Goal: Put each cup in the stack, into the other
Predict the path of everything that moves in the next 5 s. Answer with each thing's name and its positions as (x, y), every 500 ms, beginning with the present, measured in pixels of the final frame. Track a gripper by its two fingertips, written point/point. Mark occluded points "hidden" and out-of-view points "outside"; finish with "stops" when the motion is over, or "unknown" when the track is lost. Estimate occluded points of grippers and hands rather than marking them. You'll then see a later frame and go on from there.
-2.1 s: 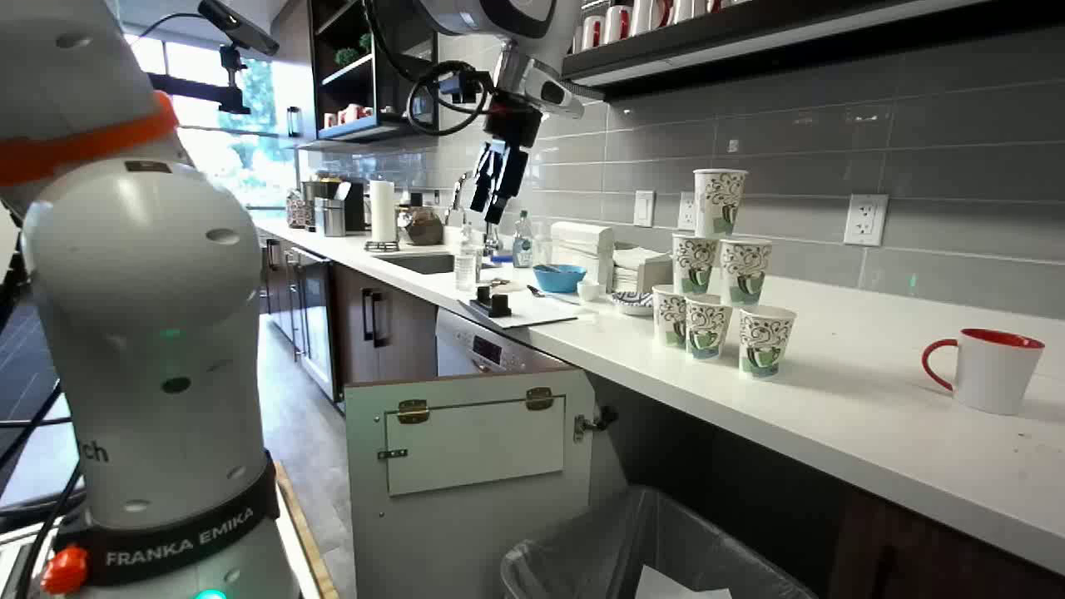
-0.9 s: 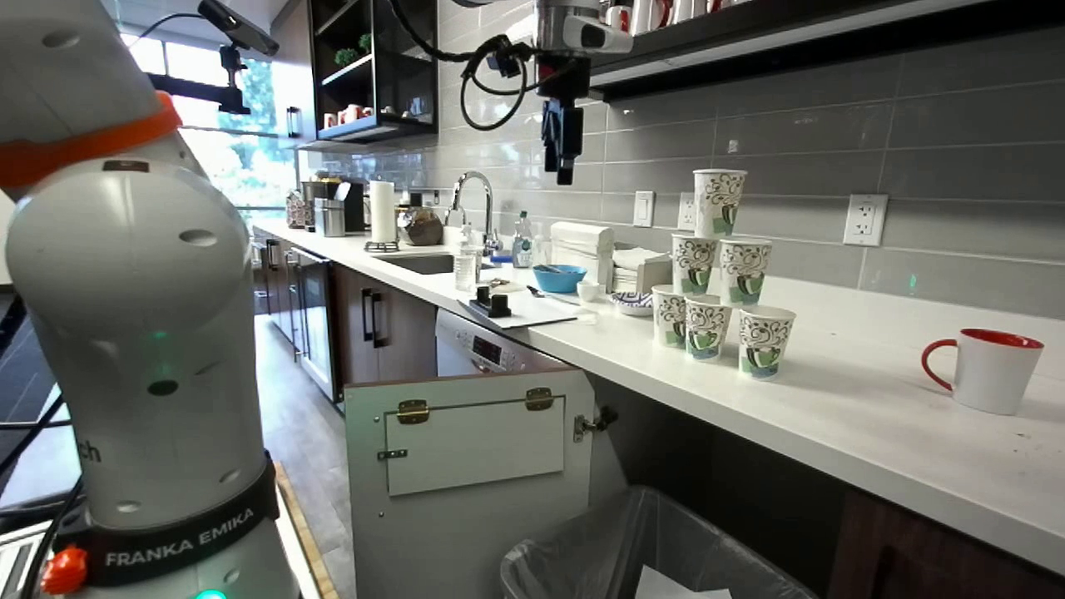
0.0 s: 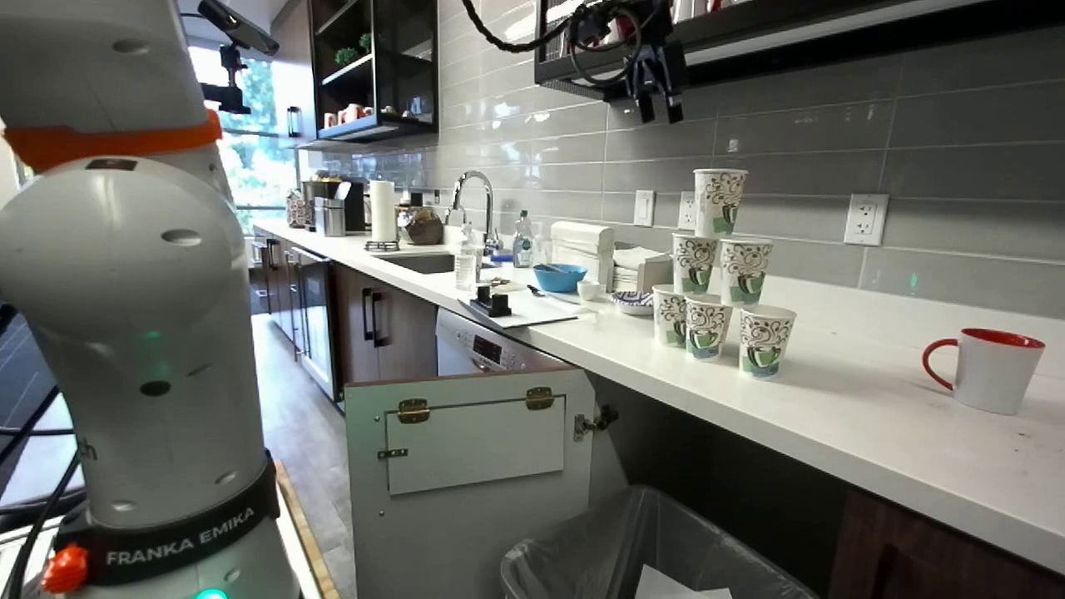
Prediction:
gripper: (678, 122)/(651, 122) (682, 128)/(656, 126) (697, 122)/(663, 124) (724, 129)/(684, 133) (743, 144)/(703, 148) (750, 155)/(710, 158) (747, 171)/(708, 173) (746, 177)/(717, 179) (744, 179)/(721, 179) (733, 180)/(730, 180) (731, 172)/(729, 172)

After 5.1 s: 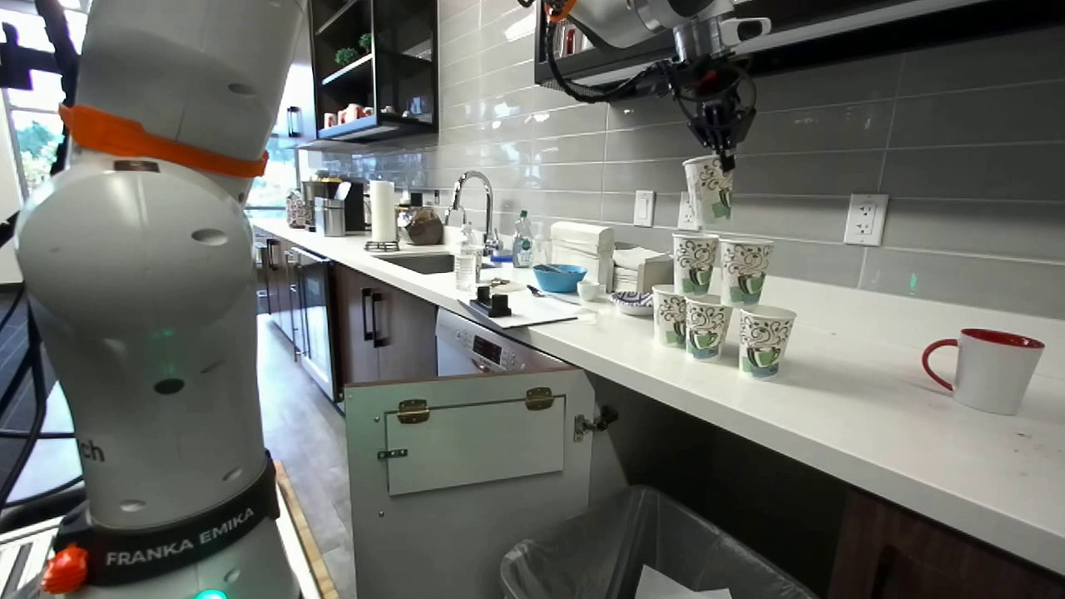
patterned paper cup: (711, 190) (706, 181) (702, 187) (699, 196) (697, 200) (696, 203) (697, 205) (696, 224) (694, 256) stops
gripper: (730, 170)/(729, 170) (727, 161)/(725, 161) (722, 167)/(720, 167) (718, 176)/(717, 176) (716, 182)/(715, 182) (715, 184)/(714, 184) (716, 186)/(715, 186) (721, 190)/(712, 189) (732, 185)/(703, 182) (768, 162)/(732, 164) (770, 189)/(734, 191)

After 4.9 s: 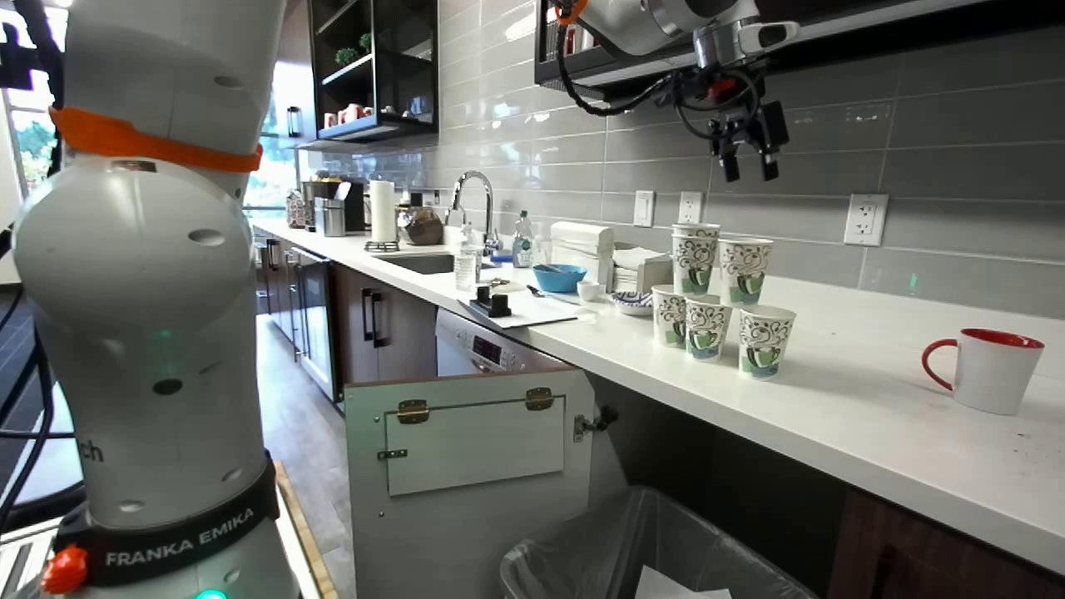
patterned paper cup: (744, 270) (744, 270) (744, 270) (744, 270) (744, 270) (744, 269) (744, 258) (736, 221) (729, 184) (714, 170) (702, 180)
gripper: (773, 178)/(737, 180) (772, 212)/(736, 211) (789, 225)/(751, 222) (787, 242)/(751, 236) (777, 249)/(757, 245) (764, 251)/(762, 250) (771, 241)/(770, 240) (799, 192)/(797, 192) (773, 130)/(772, 130) (732, 141)/(730, 142) (722, 151)/(720, 151)

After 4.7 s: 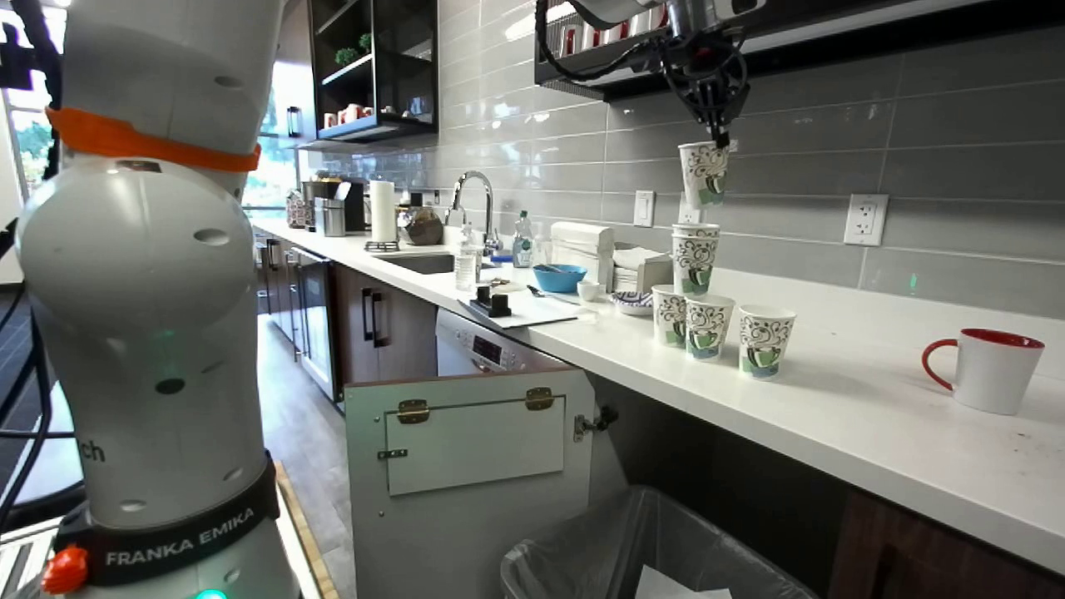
patterned paper cup: (694, 256) (694, 256) (694, 256) (694, 256) (694, 256) (693, 256) (688, 257) (683, 258) (682, 255) (685, 248) (673, 250)
patterned paper cup: (704, 175) (700, 185) (696, 195) (693, 216) (696, 250) (694, 250) (689, 250) (684, 251) (682, 249) (685, 242) (673, 244)
patterned paper cup: (694, 263) (694, 263) (694, 263) (694, 263) (694, 263) (693, 263) (688, 264) (683, 264) (682, 262) (685, 255) (673, 257)
gripper: (725, 147)/(723, 147) (720, 157)/(719, 157) (718, 169)/(717, 169) (718, 179)/(710, 178) (725, 185)/(697, 182) (721, 215)/(687, 209) (718, 231)/(686, 225) (709, 240)/(692, 236) (701, 241)/(699, 240) (704, 231)/(702, 231) (688, 232)/(686, 232)

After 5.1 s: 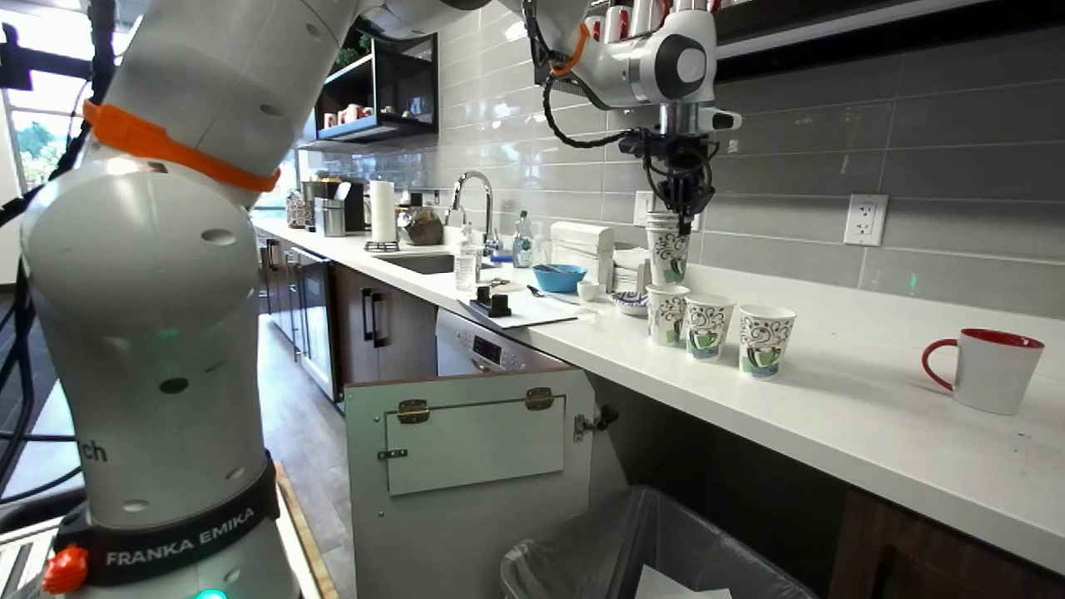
patterned paper cup: (669, 251) (667, 263) (669, 304) stops
patterned paper cup: (669, 245) (667, 256) (669, 298) stops
patterned paper cup: (669, 258) (667, 269) (667, 311) stops
patterned paper cup: (707, 326) (707, 326) (707, 326) (707, 326) (707, 326) (707, 326) (707, 326) (708, 326) (712, 322) (716, 318) (718, 283)
gripper: (686, 234)/(684, 234) (683, 244)/(682, 244) (690, 246)/(678, 242) (719, 240)/(689, 232) (746, 258)/(713, 251) (738, 282)/(707, 274) (723, 303)/(697, 292) (731, 313)/(710, 299) (721, 322)/(713, 315) (726, 308)/(725, 307) (728, 273)/(727, 272)

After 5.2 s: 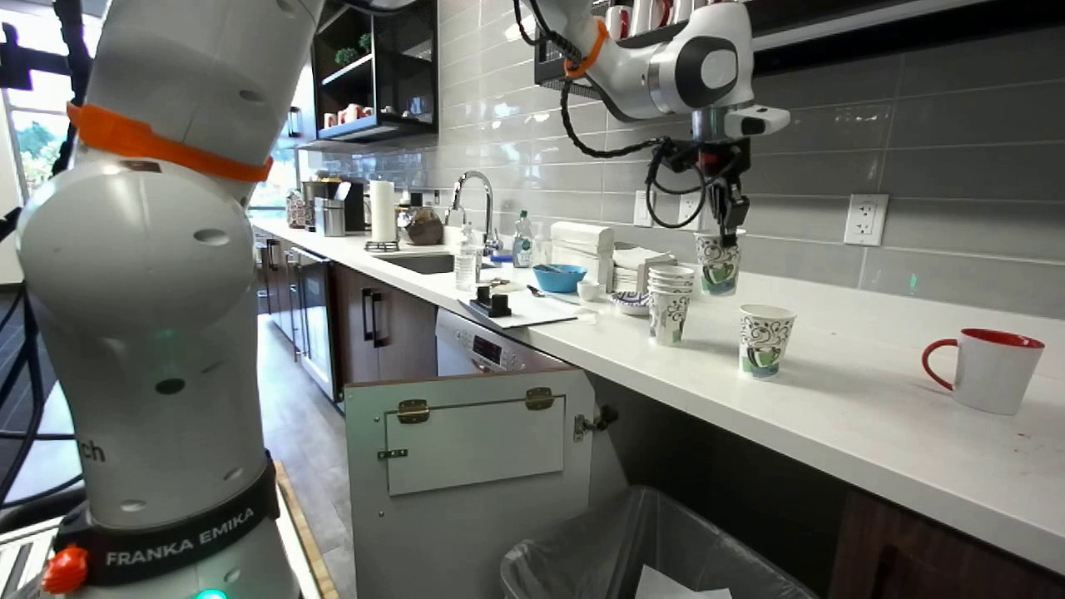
patterned paper cup: (719, 263) (735, 264) (750, 266) (757, 273) (760, 275) (763, 287) (765, 316) (766, 331) (764, 325) (760, 310) (755, 294)
patterned paper cup: (764, 339) (764, 339) (764, 339) (764, 339) (764, 339) (764, 339) (764, 339) (764, 339) (763, 333) (760, 318) (757, 302)
gripper: (730, 247)/(729, 247) (757, 212)/(756, 211) (774, 235)/(773, 234) (769, 255)/(768, 254) (772, 255)/(771, 255) (776, 256)/(775, 256) (778, 270)/(775, 267) (779, 287)/(766, 274) (769, 311)/(752, 294) (759, 327)/(752, 319) (761, 303)/(760, 302)

